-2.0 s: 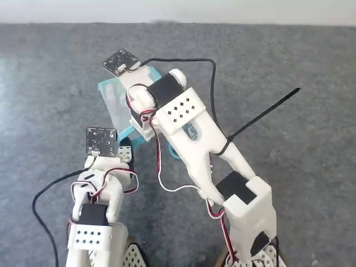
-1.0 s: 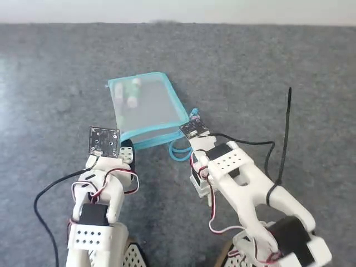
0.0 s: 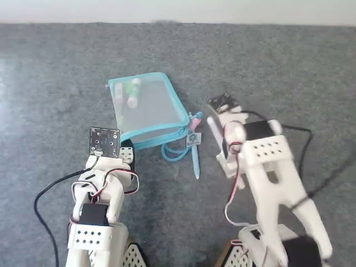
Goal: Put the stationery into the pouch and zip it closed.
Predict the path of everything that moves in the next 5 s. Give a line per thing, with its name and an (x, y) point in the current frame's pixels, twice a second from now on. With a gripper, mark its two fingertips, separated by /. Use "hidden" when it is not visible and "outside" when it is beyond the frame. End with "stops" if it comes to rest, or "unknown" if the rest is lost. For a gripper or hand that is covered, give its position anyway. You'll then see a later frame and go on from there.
white pen: (225, 151) (199, 155) (167, 132) (151, 112) stops
light blue pen: (194, 147) hidden (194, 149) (194, 149) hidden hidden (207, 148) (209, 154) (212, 166) (221, 148) (210, 151)
right gripper: (222, 147)/(228, 145) (193, 149)/(198, 146) (163, 132)/(169, 129) (152, 119)/(161, 113) (164, 137)/(177, 130) (181, 152)/(194, 145) (196, 149)/(204, 144) (204, 152)/(209, 149) (206, 164)/(210, 161) (214, 149)/(219, 145) (204, 153)/(209, 148)

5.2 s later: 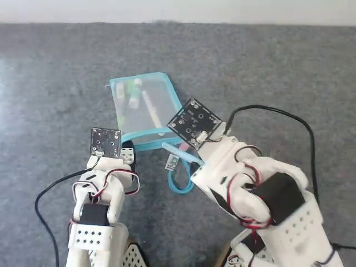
translucent blue zipper pouch: (149, 111) (149, 111) (149, 111) (149, 110) (145, 112) (144, 113) stops
white pen: (153, 112) hidden hidden (153, 111) (149, 110) (148, 109) (148, 108) (150, 107) (149, 106) stops
light blue pen: (196, 161) (177, 154) (159, 147) (148, 135) (147, 127) (145, 126) (144, 125) (149, 126) (149, 126) (146, 126) (142, 126)
white eraser: (120, 92) (120, 92) (120, 92) (119, 92) (118, 92) (117, 94) (116, 96) (115, 96) (114, 96) stops
left gripper: (123, 140)/(128, 140) (123, 140)/(128, 140) (123, 140)/(128, 140) (124, 139)/(129, 139) (115, 136)/(120, 136) (110, 133)/(116, 135) (106, 131)/(112, 134) (114, 135)/(120, 137) stops
right gripper: (191, 162)/(196, 158) (171, 155)/(176, 150) (151, 147)/(156, 142) (147, 137)/(159, 127) (178, 137)/(227, 104) (183, 141)/(231, 111) (188, 144)/(235, 118) (174, 138)/(197, 126) (155, 144)/(162, 139) (148, 145)/(154, 140) (149, 142)/(155, 137)

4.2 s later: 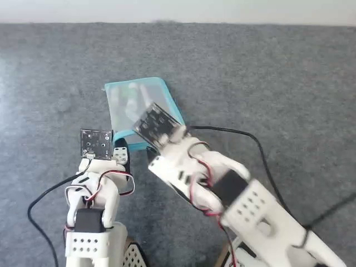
translucent blue zipper pouch: (143, 113) (142, 113) (141, 113) (141, 113) (142, 113) (135, 107) (139, 109) stops
white pen: (149, 106) (148, 106) (147, 105) (146, 105) (146, 105) (140, 99) (145, 100) (149, 101) stops
light blue pen: (149, 126) (144, 126) (140, 126) (137, 126) (137, 126) (132, 115) (133, 111) (133, 109) stops
green and white glue stick: (132, 98) (131, 97) (130, 97) (130, 97) (130, 97) (126, 93) (132, 94) (136, 94) stops
white eraser: (114, 96) (113, 96) (112, 96) (111, 96) (111, 96) (105, 96) (110, 95) (113, 94) stops
green highlighter: (122, 106) (121, 106) (121, 106) (120, 106) (120, 106) (114, 105) (117, 105) stops
right gripper: (147, 147)/(154, 142) (148, 144)/(155, 139) (150, 140)/(155, 136) (154, 137)/(160, 132) (144, 152)/(150, 148) (156, 133)/(162, 129) (184, 124)/(190, 120) (194, 128)/(201, 124) (183, 138)/(207, 125) (176, 138)/(211, 122) (172, 135)/(209, 120)

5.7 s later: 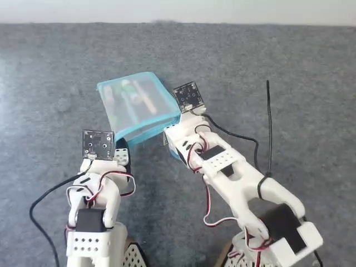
translucent blue zipper pouch: (139, 107) (141, 109) (148, 114) (149, 115) (149, 115) (149, 115) (149, 115) (149, 115) (161, 122) (177, 131) (166, 126)
white pen: (145, 97) (147, 99) (157, 105) (159, 106) (159, 106) (159, 106) (159, 106) (159, 106) (175, 113) (196, 128) (187, 122)
light blue pen: (130, 107) (131, 108) (139, 112) (141, 113) (141, 113) (141, 113) (141, 113) (141, 113) (155, 113) (173, 124) (163, 119)
green and white glue stick: (131, 92) (134, 93) (145, 96) (147, 96) (147, 96) (147, 96) (147, 96) (147, 96) (165, 102) (191, 113) (179, 108)
white eraser: (109, 95) (111, 95) (122, 93) (125, 93) (125, 93) (125, 93) (125, 93) (125, 93) (142, 95) (171, 101) (157, 97)
green highlighter: (116, 105) (118, 105) (127, 105) (128, 105) (128, 105) (128, 105) (128, 105) (128, 105) (142, 107) (167, 116) (157, 112)
left gripper: (117, 136)/(123, 138) (117, 136)/(123, 138) (118, 138)/(124, 139) (118, 138)/(124, 140) (118, 138)/(124, 140) (118, 138)/(124, 140) (118, 138)/(124, 140) (118, 138)/(124, 140) (128, 140)/(133, 142) (139, 146)/(145, 148) (129, 144)/(134, 146)
right gripper: (169, 125)/(203, 113) (182, 128)/(194, 121) (188, 144)/(211, 129) (187, 161)/(213, 140) (184, 162)/(215, 138) (184, 159)/(211, 138) (185, 156)/(204, 142) (186, 153)/(196, 146) (169, 163)/(174, 158) (154, 176)/(159, 170) (167, 187)/(183, 149)

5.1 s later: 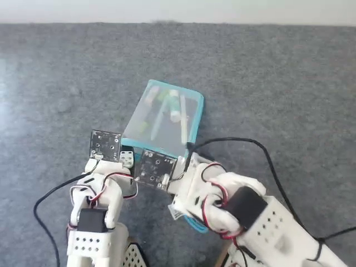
translucent blue zipper pouch: (162, 124) (162, 123) (161, 122) (161, 115) (163, 103) (167, 92) (155, 113) (156, 113) (157, 113) (158, 114) (177, 108)
green and white glue stick: (175, 106) (172, 104) (170, 104) (169, 104) hidden hidden hidden hidden hidden hidden (185, 93)
white eraser: (151, 96) (148, 95) (146, 94) (147, 92) (148, 88) hidden hidden hidden hidden hidden (168, 84)
green highlighter: (153, 111) (151, 110) (149, 108) (150, 105) (152, 99) hidden hidden hidden hidden hidden hidden
left gripper: (126, 143)/(131, 145) (125, 143)/(131, 145) (124, 142)/(130, 145) (119, 137)/(135, 140) (120, 130)/(152, 136) (141, 135)/(172, 146) (142, 134)/(171, 151) (144, 136)/(171, 153) (145, 140)/(169, 152) (144, 141)/(150, 145) (123, 132)/(128, 133)
right gripper: (171, 189)/(189, 143) (172, 180)/(192, 139) (171, 171)/(191, 138) (172, 153)/(187, 136) (178, 132)/(185, 126) (179, 122)/(185, 117) (170, 141)/(175, 136) (172, 141)/(178, 136) (175, 142)/(180, 137) (175, 145)/(181, 140) (199, 141)/(205, 136)

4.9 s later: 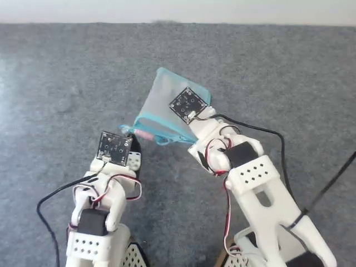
translucent blue zipper pouch: (172, 108) (179, 108) (168, 112) (164, 118) (164, 117) (172, 118) (188, 124) (189, 124) (185, 127) (185, 130) (185, 130)
white pen: hidden hidden hidden hidden hidden (191, 115) (206, 113) (208, 114) (206, 118) stops
light blue pen: hidden (184, 100) hidden hidden hidden (175, 112) (188, 115) (188, 115) (184, 115) stops
green and white glue stick: (182, 94) (190, 91) hidden hidden hidden (182, 101) (191, 102) (192, 101) (190, 102) stops
white eraser: (166, 85) (172, 83) hidden hidden hidden (163, 92) (169, 96) (169, 95) (167, 96) stops
green highlighter: hidden (178, 97) hidden hidden hidden (170, 108) (182, 112) (183, 112) (178, 111) stops
left gripper: (127, 132)/(133, 133) (127, 134)/(141, 140) (147, 140)/(172, 152) (149, 141)/(165, 148) (141, 141)/(147, 143) (121, 135)/(126, 137) (139, 137)/(160, 148) (136, 133)/(161, 143) (129, 130)/(152, 136) (120, 128)/(143, 131) (113, 125)/(137, 128)
right gripper: (194, 141)/(199, 137) (204, 139)/(209, 134) (191, 141)/(197, 136) (186, 149)/(191, 144) (186, 147)/(191, 142) (222, 131)/(244, 120) (227, 133)/(248, 122) (228, 133)/(250, 123) (206, 161)/(228, 133) (202, 165)/(226, 139) (229, 158)/(252, 146)

